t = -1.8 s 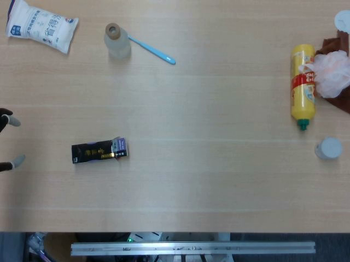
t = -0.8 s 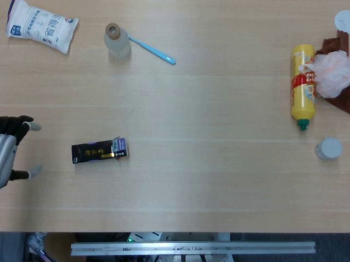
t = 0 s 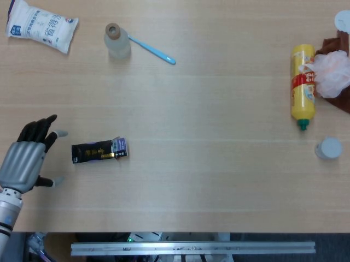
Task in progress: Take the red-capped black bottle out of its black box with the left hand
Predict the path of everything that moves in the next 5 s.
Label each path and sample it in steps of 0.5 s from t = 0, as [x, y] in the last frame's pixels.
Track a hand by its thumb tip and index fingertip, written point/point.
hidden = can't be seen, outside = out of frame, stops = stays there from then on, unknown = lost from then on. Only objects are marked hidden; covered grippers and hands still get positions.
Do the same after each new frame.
left robot hand: [63, 178]/[67, 134] [73, 177]/[75, 135] [75, 177]/[77, 136] [78, 175]/[81, 135] [79, 172]/[81, 133] [79, 172]/[80, 133] [80, 172]/[81, 135] [82, 172]/[83, 136] [86, 170]/[86, 136] [86, 169]/[85, 138] [83, 168]/[83, 140]

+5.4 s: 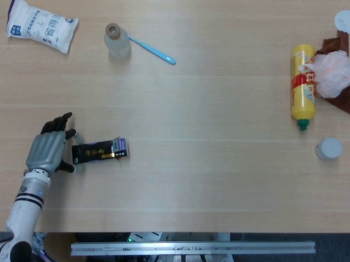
black cardboard box: [100, 151] [100, 151] [94, 148] [83, 144] [79, 136] [74, 121] [73, 116] [71, 128] [66, 147] stops
left robot hand: [83, 166]/[83, 143] [84, 165]/[82, 143] [78, 162]/[76, 140] [66, 156]/[67, 133] [62, 148]/[67, 125] [59, 134]/[65, 111] [57, 129]/[62, 105] [61, 132]/[61, 94] [66, 130]/[60, 72] [52, 135]/[45, 89] [36, 151]/[30, 109]

